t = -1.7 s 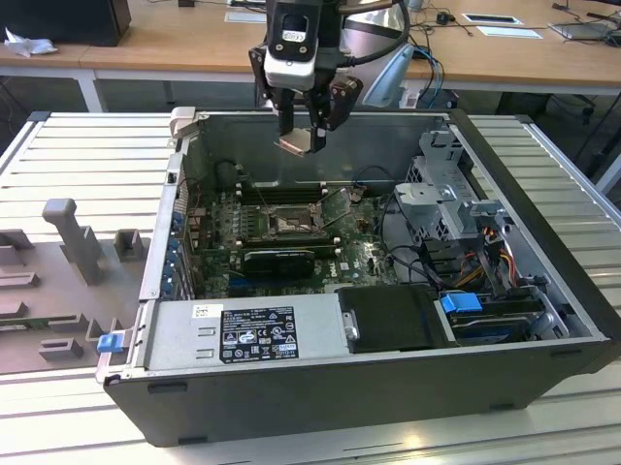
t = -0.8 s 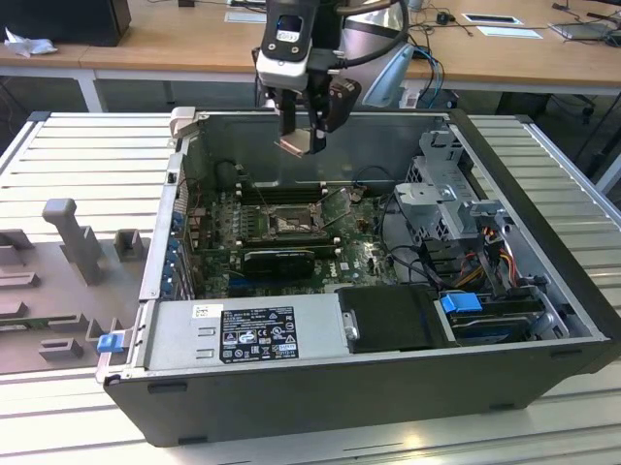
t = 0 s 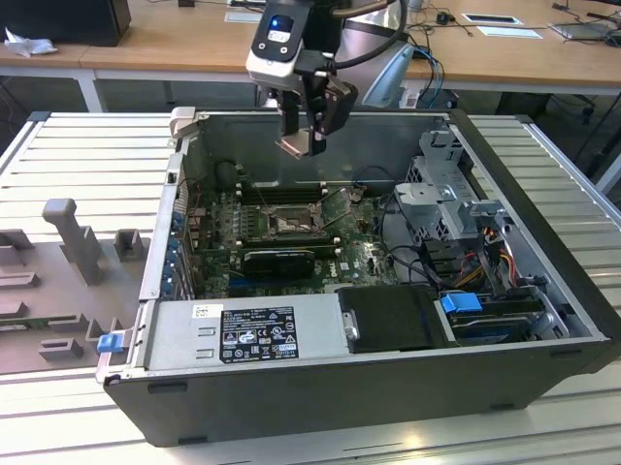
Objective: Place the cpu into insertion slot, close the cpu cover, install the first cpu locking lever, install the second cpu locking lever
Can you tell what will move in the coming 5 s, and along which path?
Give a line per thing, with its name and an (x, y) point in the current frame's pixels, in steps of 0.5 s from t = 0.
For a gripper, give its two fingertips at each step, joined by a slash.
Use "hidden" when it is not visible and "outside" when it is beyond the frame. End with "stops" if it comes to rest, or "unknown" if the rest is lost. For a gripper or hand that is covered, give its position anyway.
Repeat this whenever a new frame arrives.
square silver CPU chip: (297, 143) (298, 144) (298, 146) (298, 148) (298, 149) (299, 150) (300, 152) (300, 153) stops
gripper: (315, 154)/(293, 138) (315, 155)/(294, 138) (314, 157)/(295, 140) (314, 158)/(295, 141) (314, 160)/(296, 142) (313, 162)/(298, 143) (313, 163)/(299, 144) (312, 165)/(300, 145) stops

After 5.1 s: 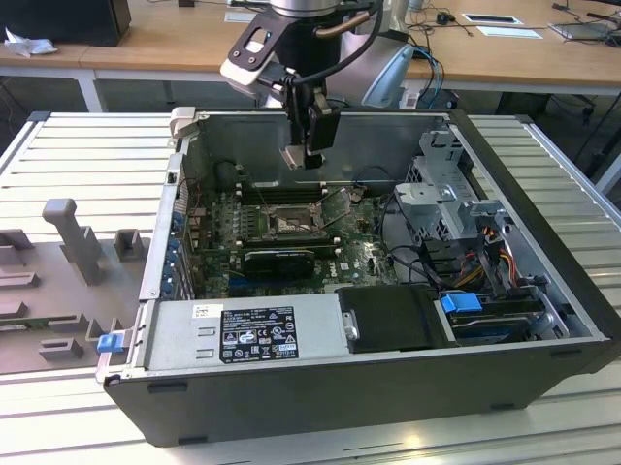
square silver CPU chip: (302, 157) (302, 157) (302, 157) (302, 158) (302, 159) (302, 161) (302, 164) (302, 167) (303, 170) stops
gripper: (311, 168)/(300, 149) (311, 169)/(301, 149) (311, 170)/(301, 150) (311, 170)/(301, 150) (310, 171)/(301, 151) (310, 173)/(302, 153) (309, 175)/(302, 155) (308, 180)/(302, 160) stops

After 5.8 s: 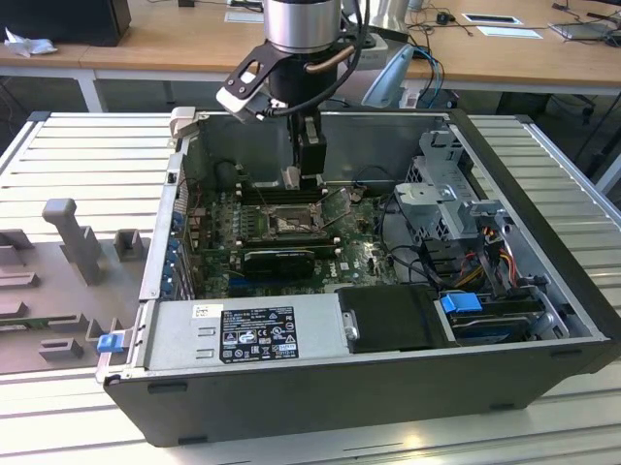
square silver CPU chip: (303, 177) (303, 180) (303, 183) (303, 186) (303, 189) (303, 192) (303, 196) (303, 199) stops
gripper: (307, 190)/(302, 170) (307, 193)/(302, 173) (306, 197)/(302, 176) (306, 199)/(302, 178) (306, 201)/(302, 181) (306, 203)/(302, 182) (305, 207)/(301, 187) (307, 211)/(303, 191) stops

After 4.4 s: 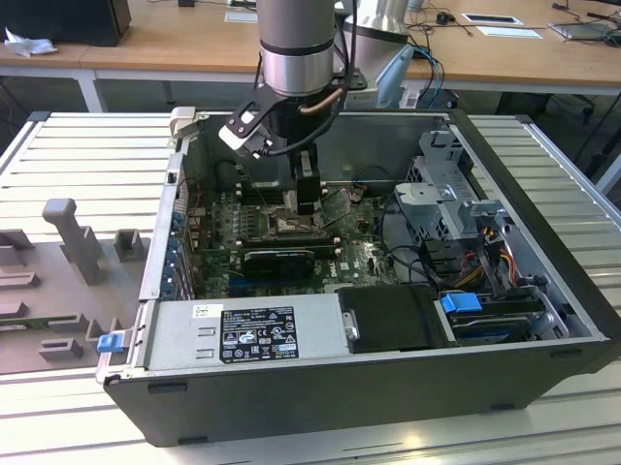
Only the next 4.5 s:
square silver CPU chip: (303, 201) (303, 203) (302, 204) (302, 205) (302, 206) (301, 208) (300, 209) (299, 210) (298, 213) (294, 215)
gripper: (306, 214)/(302, 194) (306, 216)/(302, 195) (305, 217)/(302, 196) (304, 217)/(301, 197) (303, 217)/(300, 197) (303, 218)/(300, 198) (302, 219)/(300, 200) (300, 222)/(298, 202) (299, 224)/(297, 205) (295, 227)/(293, 208)

